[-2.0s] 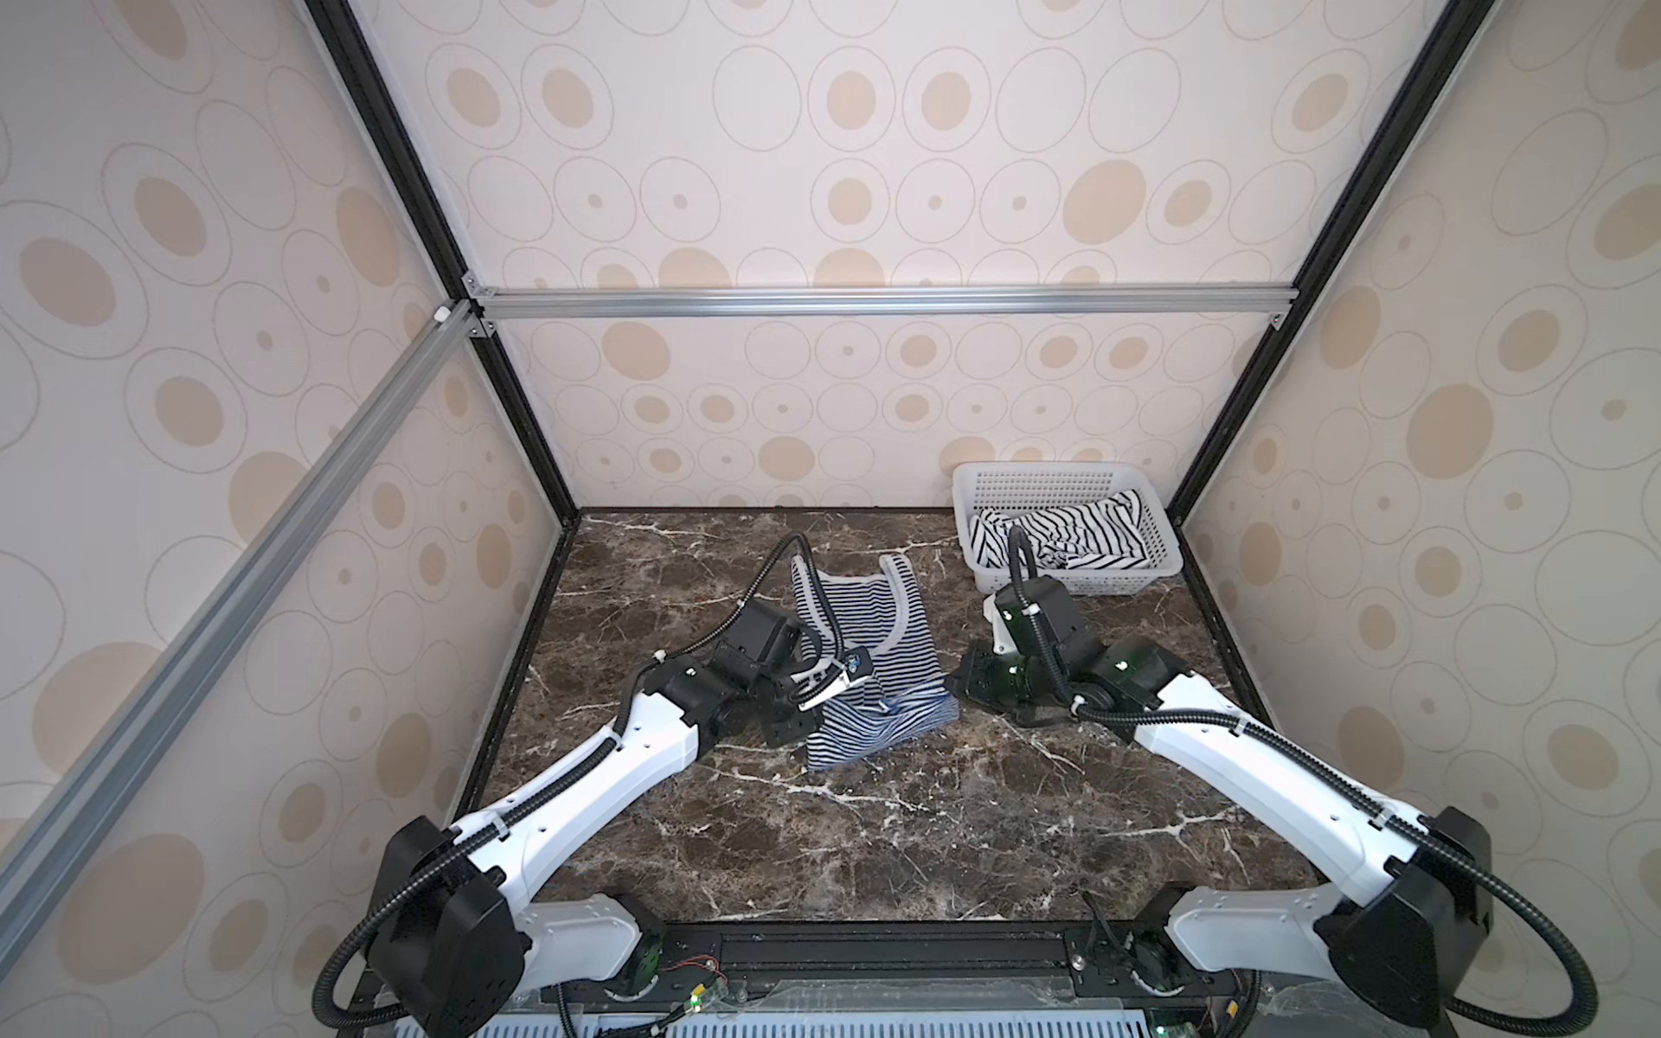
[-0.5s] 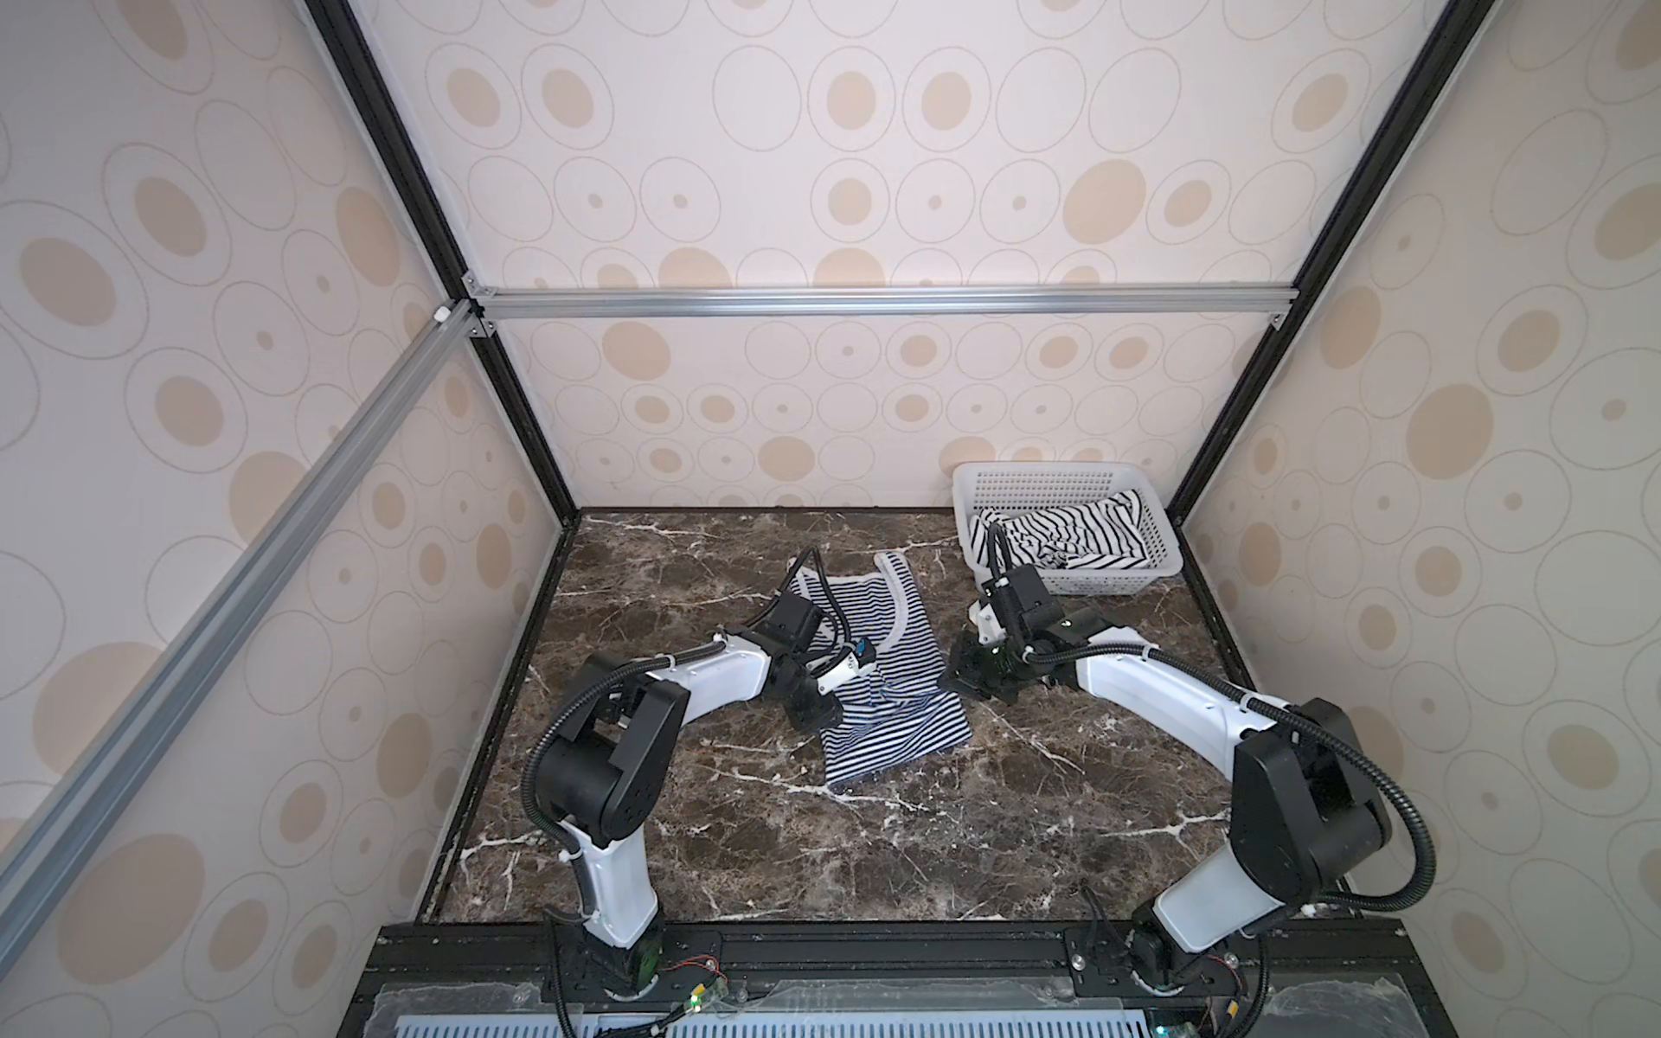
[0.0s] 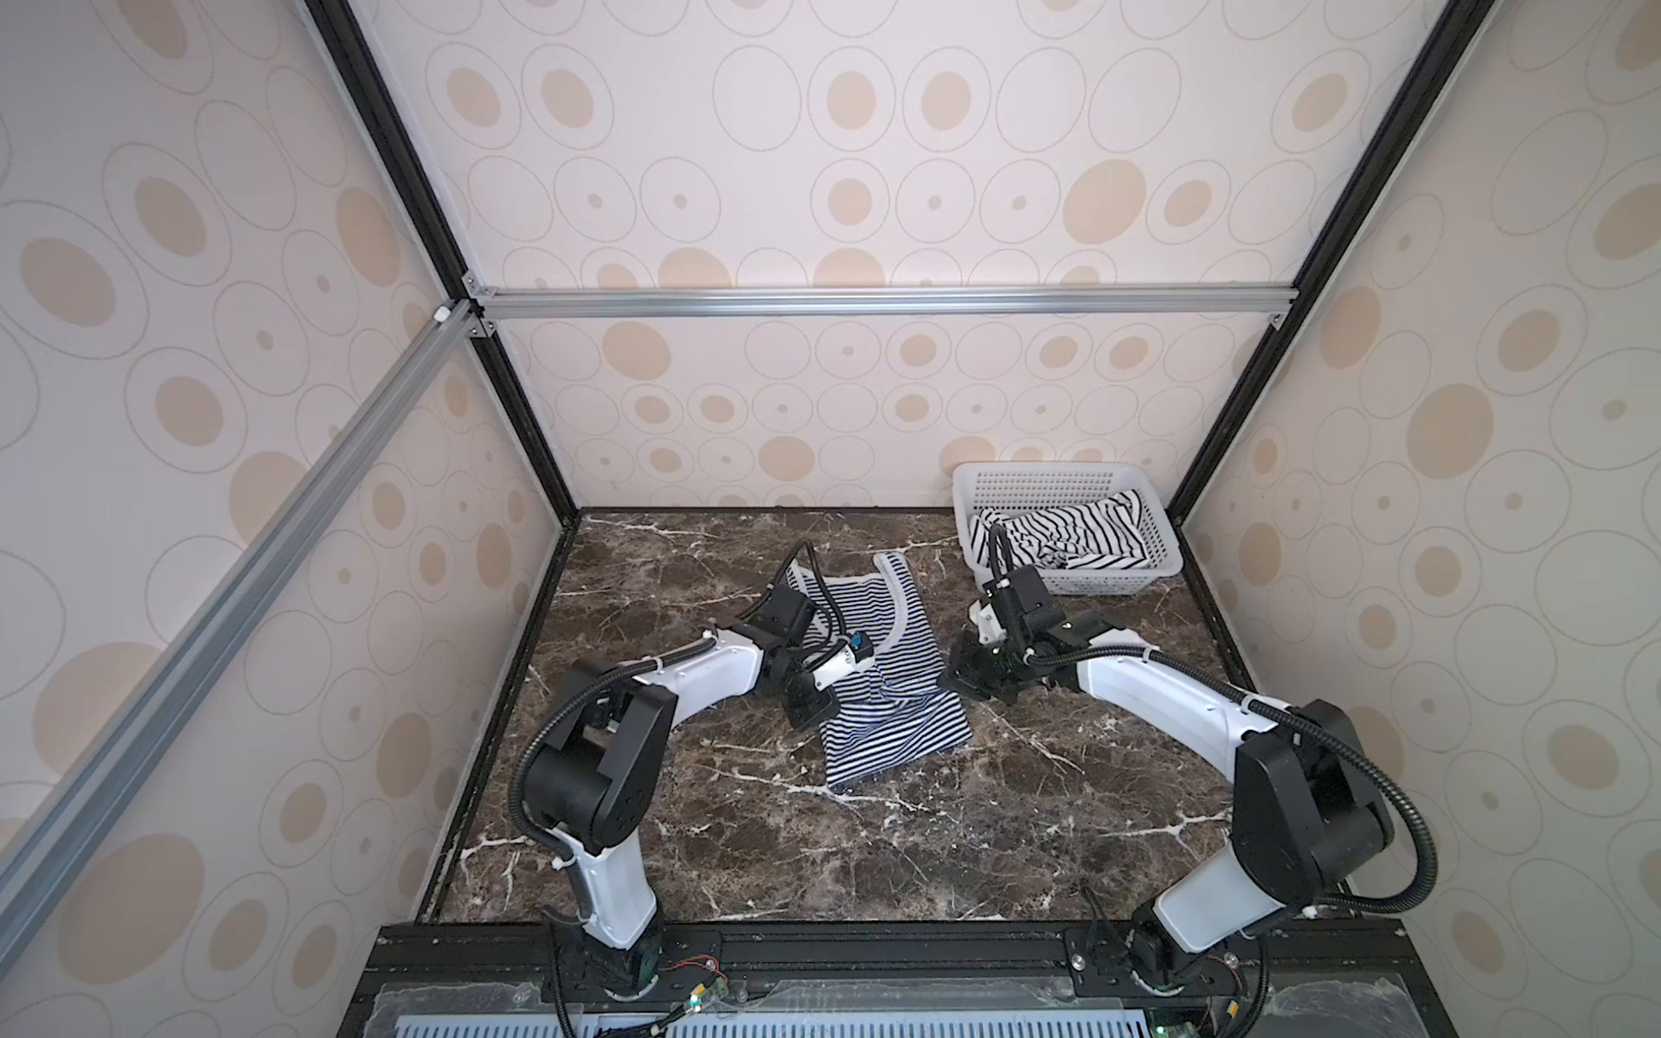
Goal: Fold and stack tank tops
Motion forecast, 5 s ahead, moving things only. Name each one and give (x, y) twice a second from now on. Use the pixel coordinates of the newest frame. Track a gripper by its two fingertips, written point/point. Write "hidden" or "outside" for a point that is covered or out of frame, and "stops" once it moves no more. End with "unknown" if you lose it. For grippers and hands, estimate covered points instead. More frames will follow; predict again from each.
left gripper: (838, 701)/(833, 711) (828, 662)/(823, 672) (818, 633)/(812, 644) (818, 628)/(812, 638) (815, 624)/(808, 638) (812, 620)/(805, 638) (818, 648)/(808, 668) (824, 676)/(811, 698) (829, 693)/(813, 716) stops
right gripper: (939, 675)/(942, 685) (937, 651)/(939, 662) (921, 620)/(924, 631) (921, 615)/(924, 625) (923, 603)/(928, 616) (924, 592)/(932, 607) (936, 627)/(945, 645) (948, 662)/(958, 683) (953, 681)/(964, 705) stops

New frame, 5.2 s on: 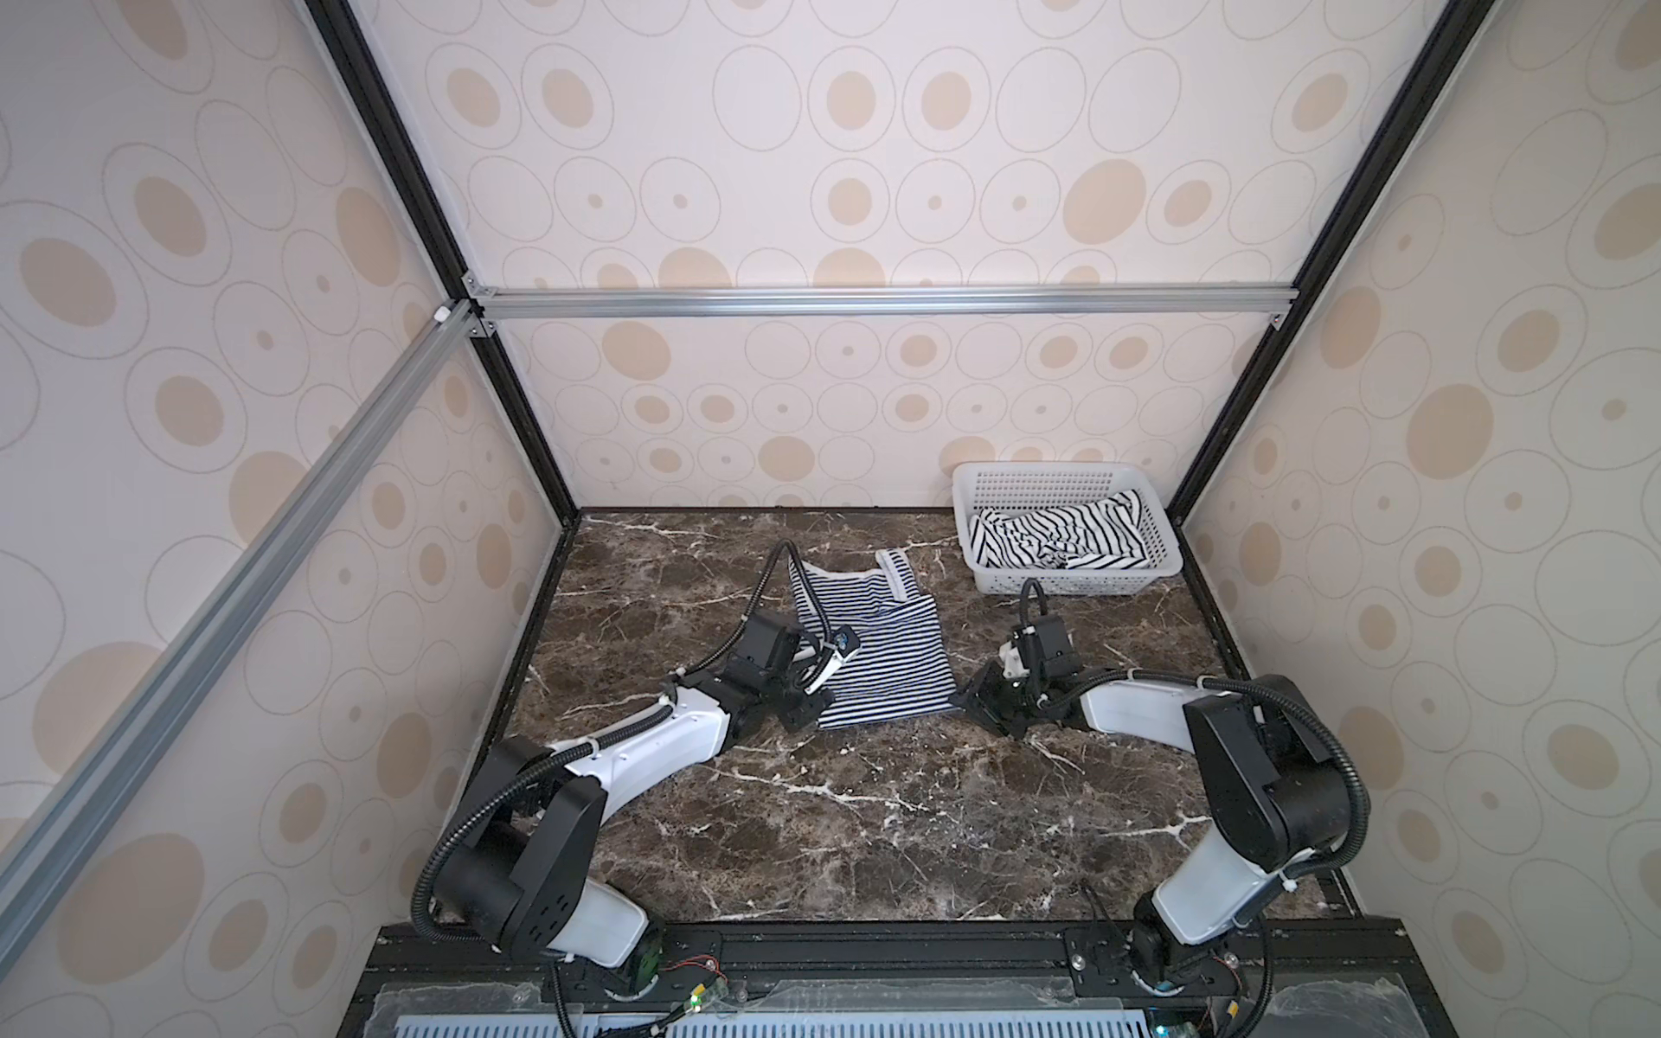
navy thin-striped tank top: (875, 649) (875, 646) (875, 644) (872, 644) (883, 665) (921, 713) (927, 728) (916, 721) (911, 711) (895, 703) (895, 703)
left gripper: (833, 695)/(818, 716) (841, 706)/(825, 727) (846, 724)/(830, 742) (838, 737)/(833, 747) (847, 744)/(841, 755) (871, 757)/(866, 767) (875, 724)/(870, 735) (851, 688)/(846, 698) (841, 680)/(836, 690) (830, 667)/(823, 682) (864, 667)/(851, 688)
right gripper: (952, 693)/(966, 711) (966, 688)/(978, 714) (952, 690)/(966, 708) (950, 685)/(958, 698) (964, 681)/(969, 692) (997, 682)/(1002, 692) (983, 656)/(988, 666) (952, 641)/(958, 651) (947, 638)/(952, 649) (942, 631)/(952, 646) (929, 649)/(941, 667)

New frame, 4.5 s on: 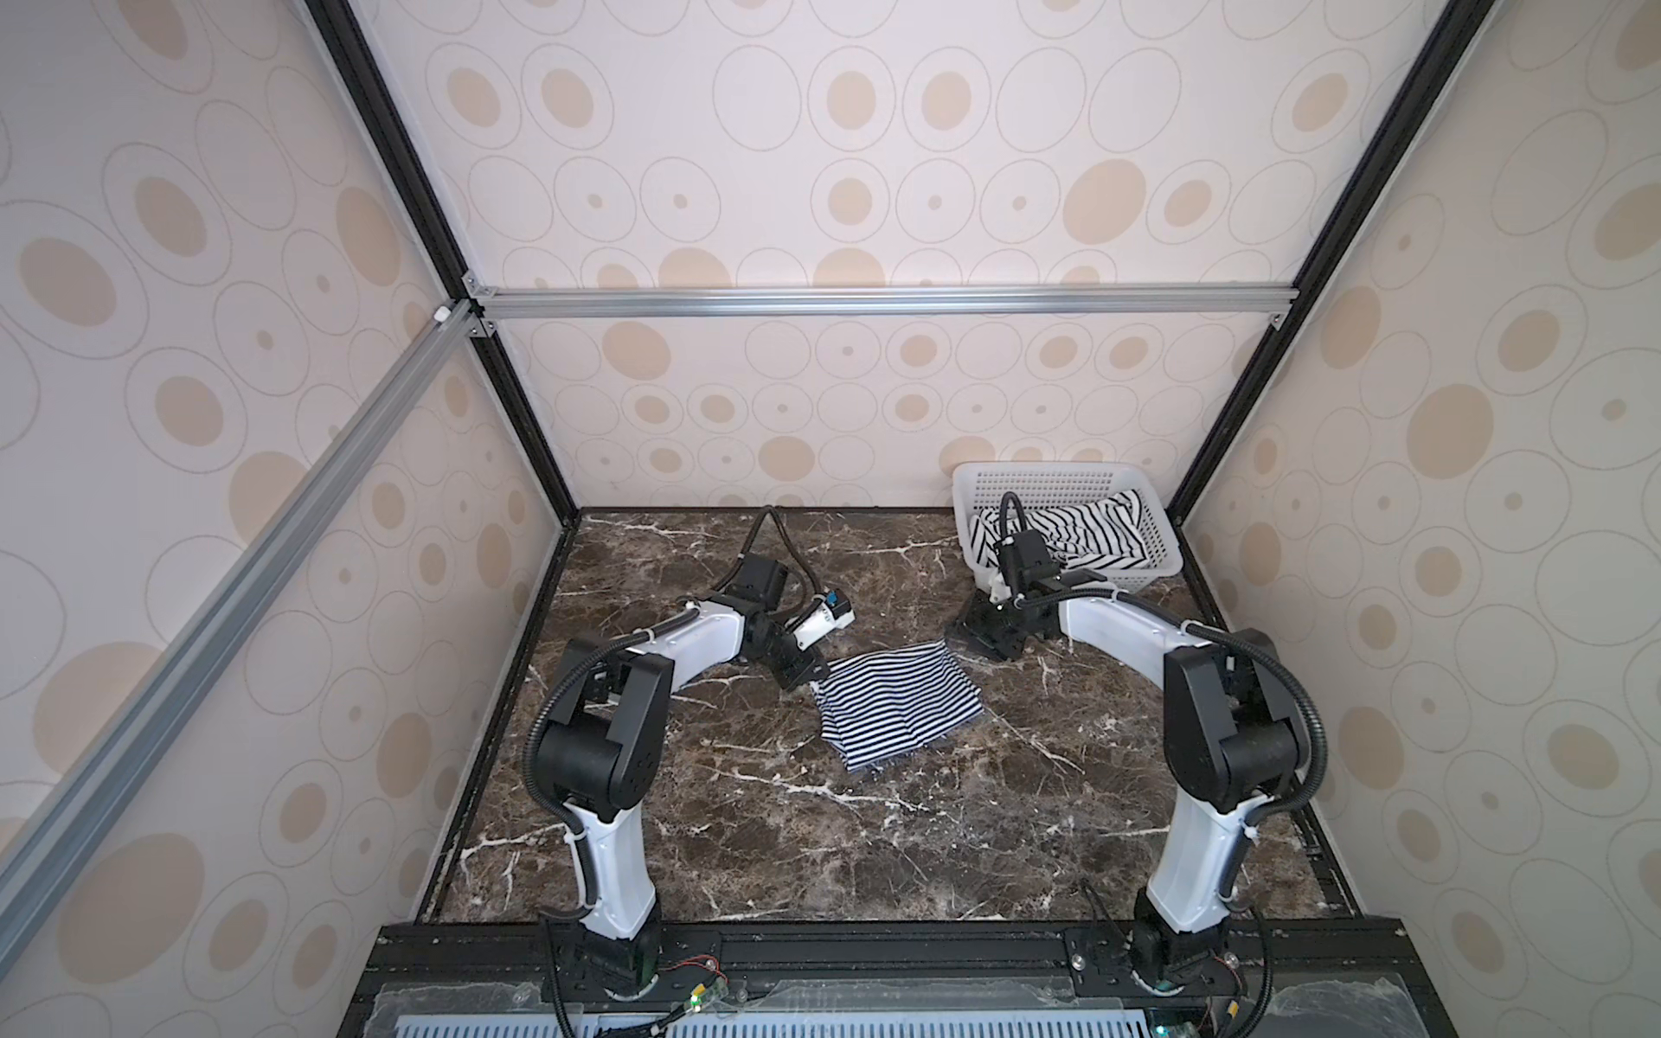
navy thin-striped tank top: (895, 703) (895, 703) (895, 702) (867, 691) (828, 682) (814, 681) (811, 682) (798, 681) (718, 674) (672, 682) (651, 684)
left gripper: (830, 667)/(823, 682) (864, 667)/(851, 688) (859, 695)/(845, 715) (818, 693)/(807, 710) (792, 657)/(778, 677) (776, 655)/(762, 677) (759, 677)/(747, 697) (734, 694)/(724, 711) (666, 676)/(655, 695) (661, 655)/(647, 681) (712, 662)/(698, 686)
right gripper: (942, 631)/(952, 646) (929, 649)/(941, 667) (918, 646)/(929, 661) (910, 645)/(919, 656) (891, 655)/(899, 667) (875, 671)/(884, 686) (866, 692)/(877, 708) (861, 704)/(874, 724) (863, 696)/(879, 718) (871, 697)/(889, 717) (881, 698)/(899, 716)

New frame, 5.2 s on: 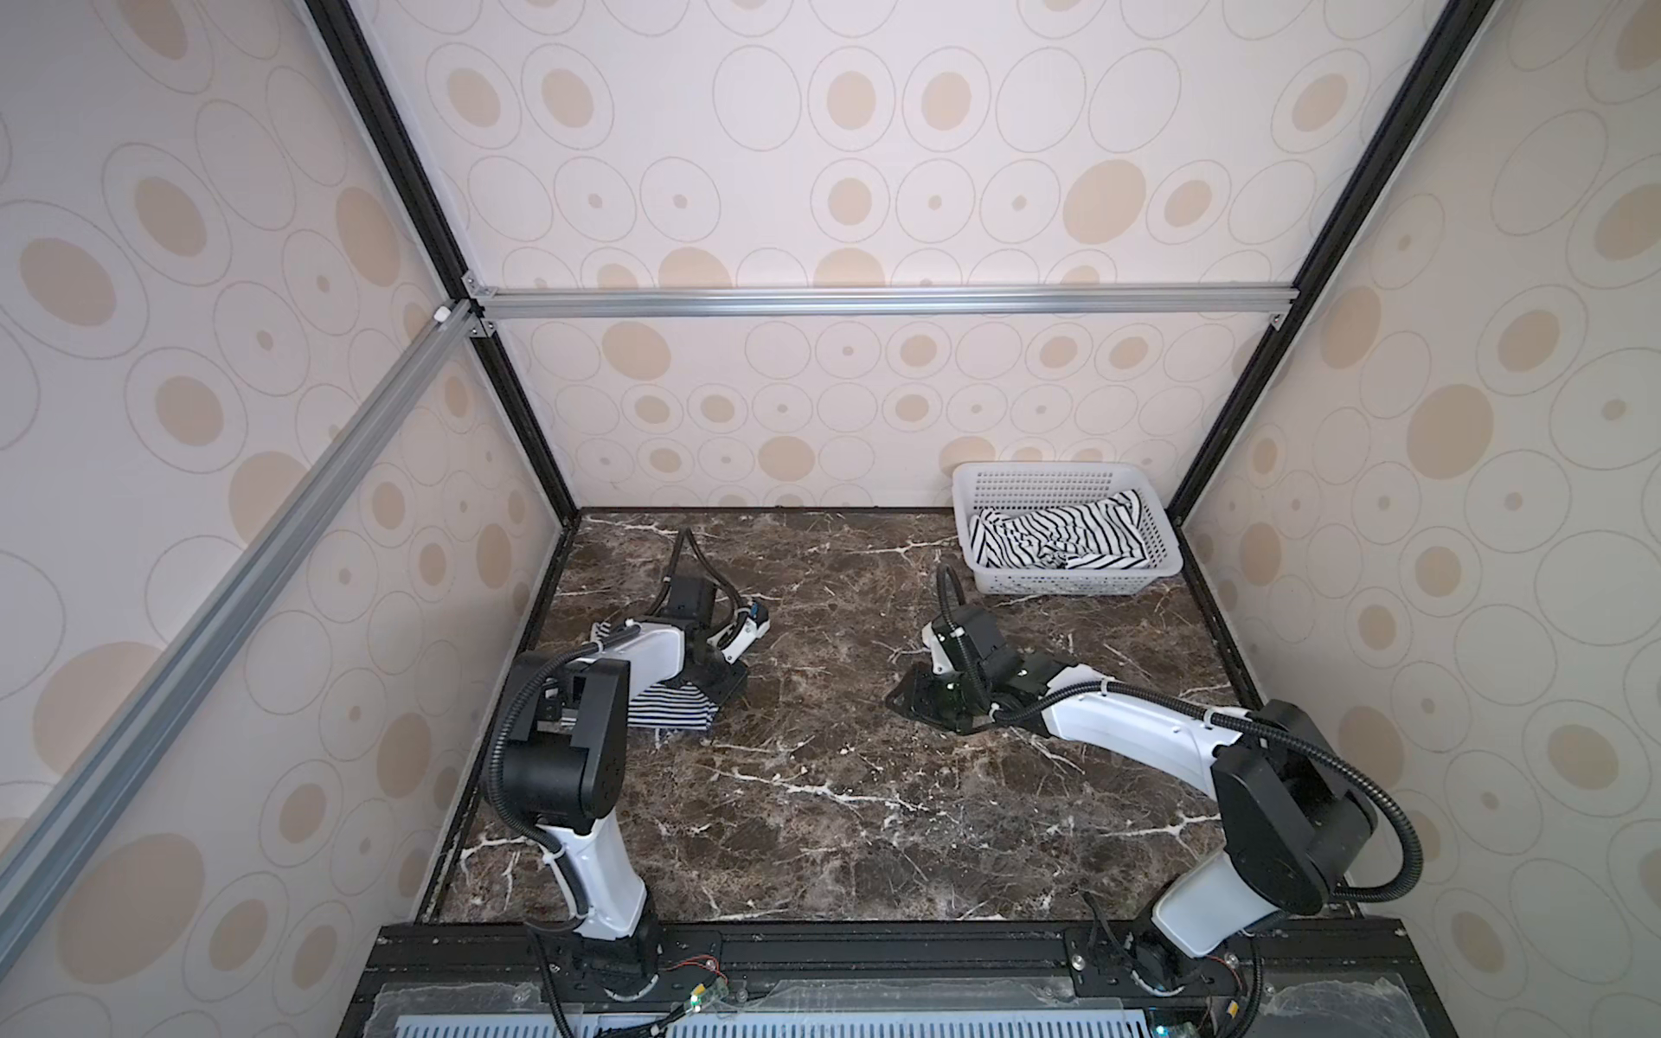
navy thin-striped tank top: (649, 682) (605, 685) (597, 686) (589, 687) stops
left gripper: (747, 672)/(734, 693) (711, 667)/(698, 688) (721, 650)/(707, 675) (730, 632)/(715, 662) (740, 615)/(724, 649) (737, 633)/(722, 670) (746, 642)/(727, 681) stops
right gripper: (885, 698)/(903, 716) (890, 698)/(908, 716) (922, 634)/(940, 654) (954, 570)/(971, 592) (986, 506)/(1002, 529) (1056, 490)/(1072, 506) (1044, 512)/(1063, 526) (1047, 527)/(1068, 543) (1056, 554)/(1076, 568) (1071, 567)/(1085, 577) (1090, 558)/(1098, 568)

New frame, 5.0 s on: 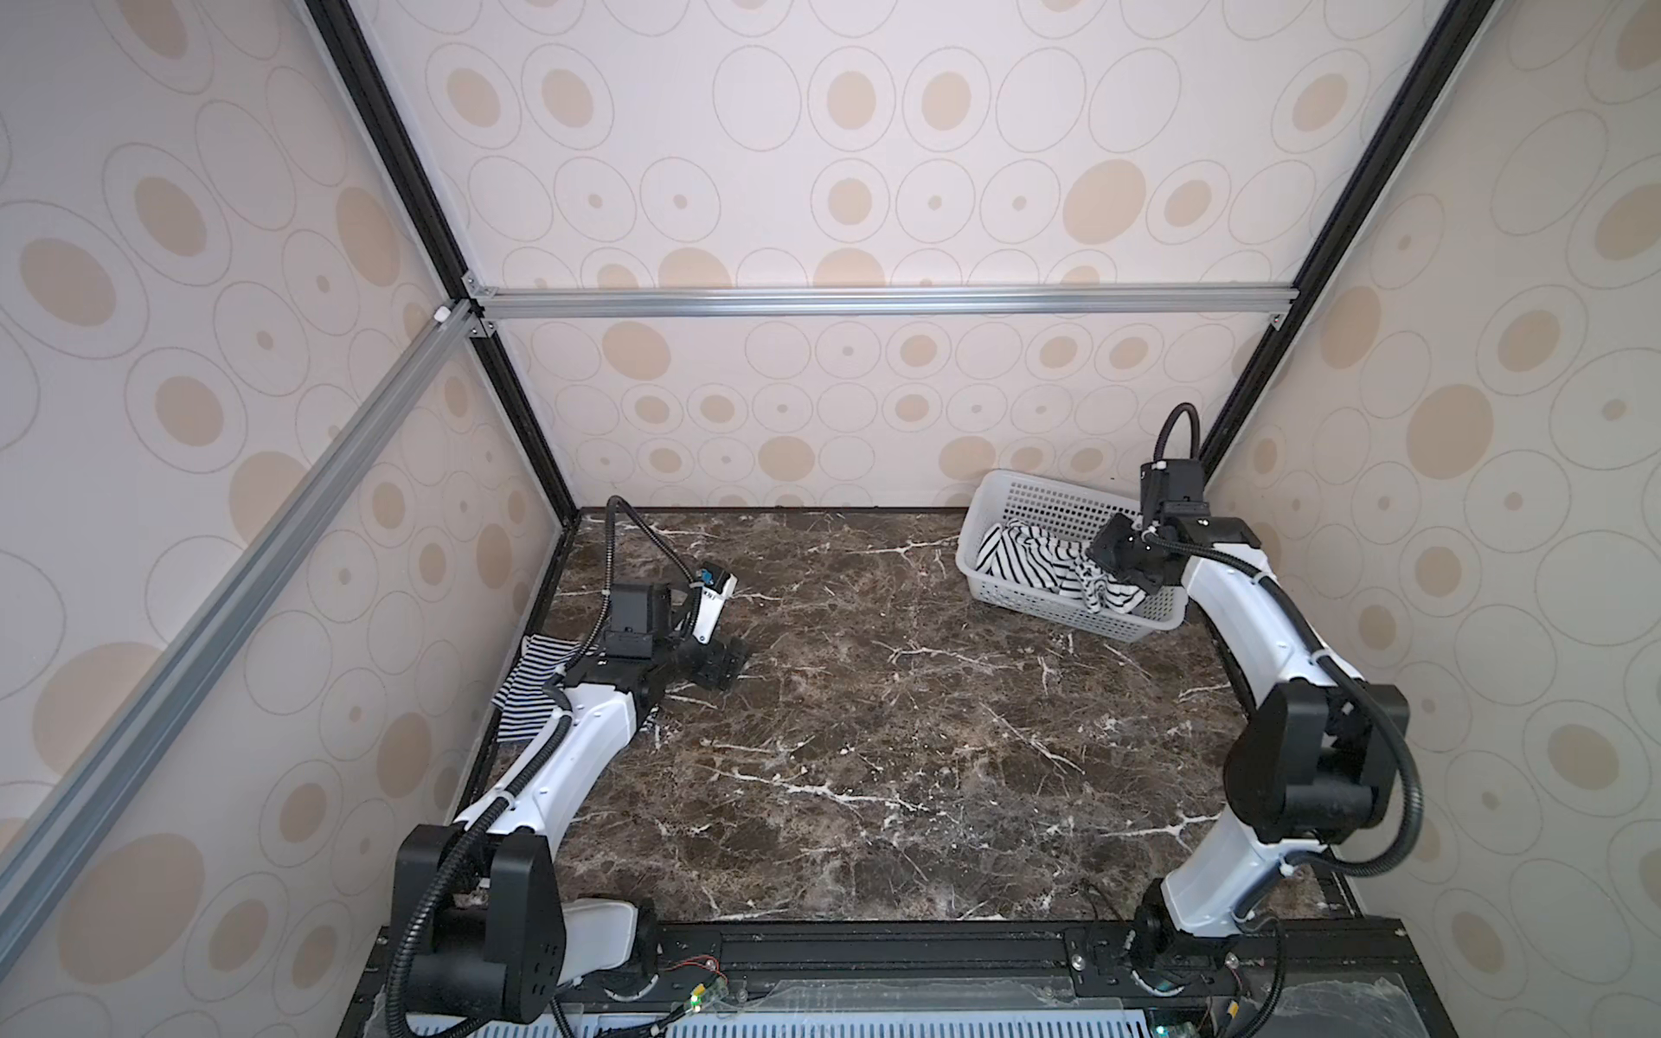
white tank top with black stripes: (1059, 568) (1085, 553) (1051, 589) (934, 558) (872, 562) (863, 634) stops
left gripper: (753, 646)/(732, 685) (753, 646)/(732, 685) (746, 641)/(729, 679) (741, 638)/(725, 675) (738, 653)/(721, 690) (735, 678)/(715, 716) (744, 711)/(718, 745) (755, 677)/(732, 712) (768, 668)/(746, 699) (777, 664)/(757, 695) (779, 658)/(760, 691)
right gripper: (1090, 558)/(1098, 568) (1112, 497)/(1117, 509) (1075, 471)/(1079, 484) (967, 445)/(971, 458) (876, 503)/(881, 516) (801, 631)/(809, 644) (779, 616)/(797, 634) (816, 613)/(833, 634) (882, 651)/(894, 675) (914, 682)/(924, 706) (935, 680)/(946, 703)

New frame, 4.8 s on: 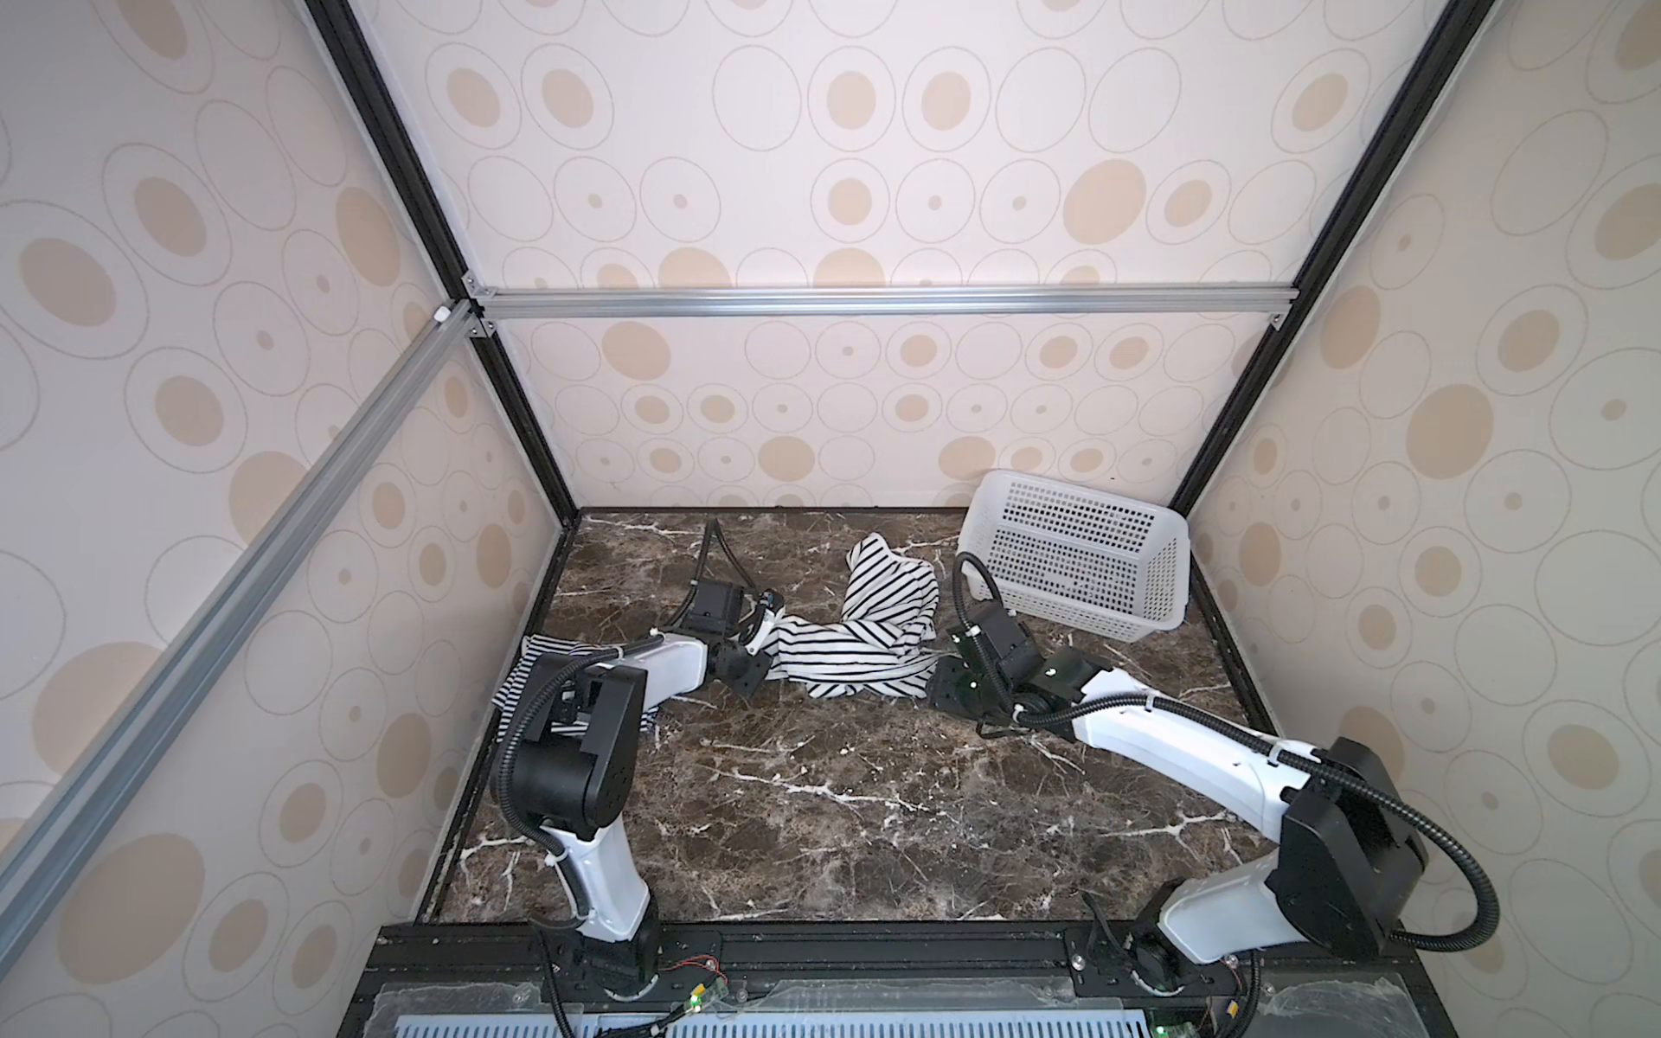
white tank top with black stripes: (864, 636) (864, 636) (864, 636) (863, 636) (857, 637) (847, 641) (837, 643) (834, 646) (833, 646) (823, 620) (812, 594)
left gripper: (779, 657)/(760, 688) (779, 660)/(759, 695) (771, 649)/(758, 672) (758, 633)/(751, 646) (744, 646)/(737, 660) (719, 660)/(711, 675) (704, 674)/(696, 690) (699, 684)/(691, 699) (696, 687)/(688, 703) (680, 606)/(674, 620) (664, 524)/(659, 537)
right gripper: (927, 682)/(937, 706) (949, 677)/(959, 698) (959, 673)/(970, 694) (955, 667)/(966, 689) (953, 658)/(969, 681) (953, 655)/(967, 680) (931, 671)/(948, 693) (931, 675)/(945, 693) (932, 675)/(938, 687) (946, 614)/(951, 625) (960, 553)/(966, 566)

